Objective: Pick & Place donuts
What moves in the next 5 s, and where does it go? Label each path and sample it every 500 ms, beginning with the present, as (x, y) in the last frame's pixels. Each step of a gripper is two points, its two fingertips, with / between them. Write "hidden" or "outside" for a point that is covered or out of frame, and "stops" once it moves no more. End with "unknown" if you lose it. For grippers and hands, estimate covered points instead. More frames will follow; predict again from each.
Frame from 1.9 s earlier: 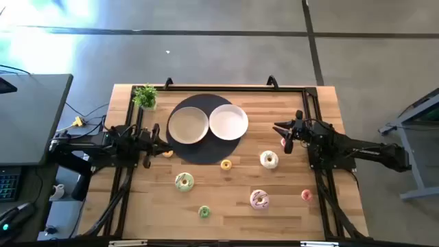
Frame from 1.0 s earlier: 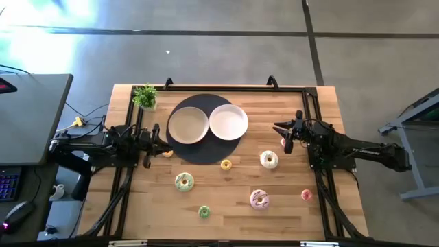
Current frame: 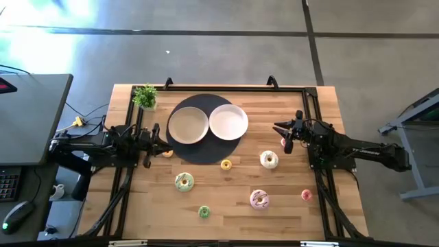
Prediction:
robot's left gripper: (173, 148)/(173, 150) (173, 148)/(173, 150) (173, 148)/(173, 150) (173, 147)/(173, 149) (173, 147)/(173, 149) (173, 147)/(173, 149) (173, 147)/(173, 149) (174, 138)/(174, 140) (172, 145)/(172, 147) (167, 142)/(166, 144) (173, 140)/(172, 144)

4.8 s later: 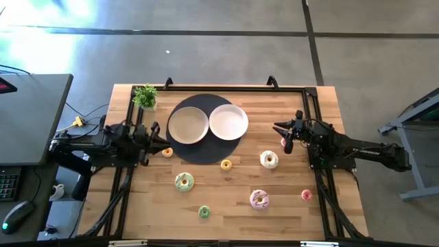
small orange donut: (167, 152) (167, 152) (167, 152) (167, 152) (167, 152) hidden (189, 134) hidden (193, 117) stops
robot's left gripper: (172, 144)/(171, 146) (173, 133)/(173, 140) (170, 136)/(171, 142) (171, 148)/(173, 153) (170, 152)/(172, 156) (175, 153)/(176, 153) (188, 141)/(188, 141) (201, 136)/(201, 136) (198, 119)/(198, 119) (197, 118)/(197, 119) (194, 122)/(195, 122)

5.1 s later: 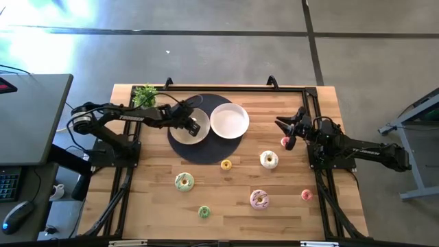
small yellow donut: (226, 165) (226, 165) (226, 165) (226, 165) (226, 165) (226, 164) (218, 149) (196, 131) (183, 126) (180, 123) hidden
robot's left gripper: (194, 122)/(195, 122) (194, 119)/(197, 122) (216, 137)/(217, 142) (220, 153)/(222, 158) (229, 160)/(230, 165) (228, 162)/(228, 162) (223, 149)/(223, 150) (192, 125)/(192, 125) (183, 126)/(183, 126) (180, 119)/(182, 120) (194, 128)/(196, 131)

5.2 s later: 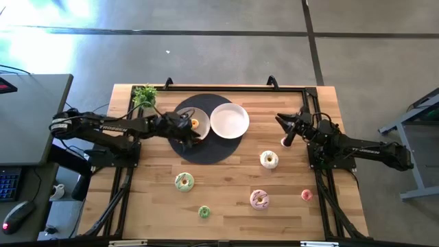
small pink donut: (286, 142) hidden hidden hidden hidden hidden hidden hidden hidden hidden (234, 123)
robot's right gripper: (275, 118)/(277, 115) (271, 115)/(273, 112) (277, 125)/(279, 122) (280, 137)/(282, 134) (282, 138)/(284, 135) (285, 142)/(288, 138) (282, 145)/(287, 141) (283, 146)/(287, 143) (285, 146)/(285, 145) (269, 138)/(269, 138) (226, 124)/(226, 124)

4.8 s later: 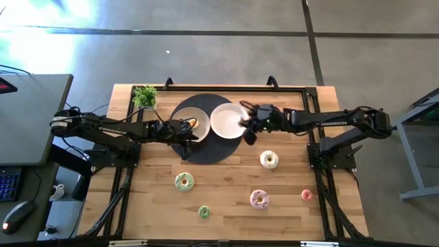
small pink donut: (244, 121) (220, 125) (211, 125) (207, 124) (203, 123) stops
robot's right gripper: (239, 124)/(239, 123) (216, 129)/(216, 129) (205, 127)/(205, 127) (203, 128)/(204, 127) (203, 128)/(205, 123) (217, 135)/(218, 129) (263, 165)/(263, 159) (297, 185)/(298, 179) (309, 196)/(310, 190) (308, 196)/(308, 191) (302, 198)/(302, 197)

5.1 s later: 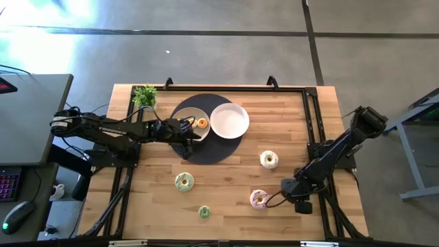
small red donut: hidden hidden (217, 137) (204, 131) (200, 128) hidden hidden hidden hidden hidden (186, 136)
robot's left gripper: (202, 138)/(203, 143) (202, 138)/(203, 143) (202, 138)/(202, 143) (202, 138)/(202, 143) (202, 138)/(202, 143) (202, 138)/(202, 143) (204, 136)/(205, 140) (204, 138)/(205, 142) (207, 167)/(206, 171) (205, 188)/(204, 194) (207, 207)/(205, 212)
robot's right gripper: (299, 200)/(299, 199) (259, 186)/(259, 185) (219, 141)/(219, 140) (204, 129)/(204, 129) (201, 128)/(201, 127) (203, 129)/(204, 125) (206, 130)/(207, 127) (223, 140)/(223, 136) (233, 146)/(233, 142) stops

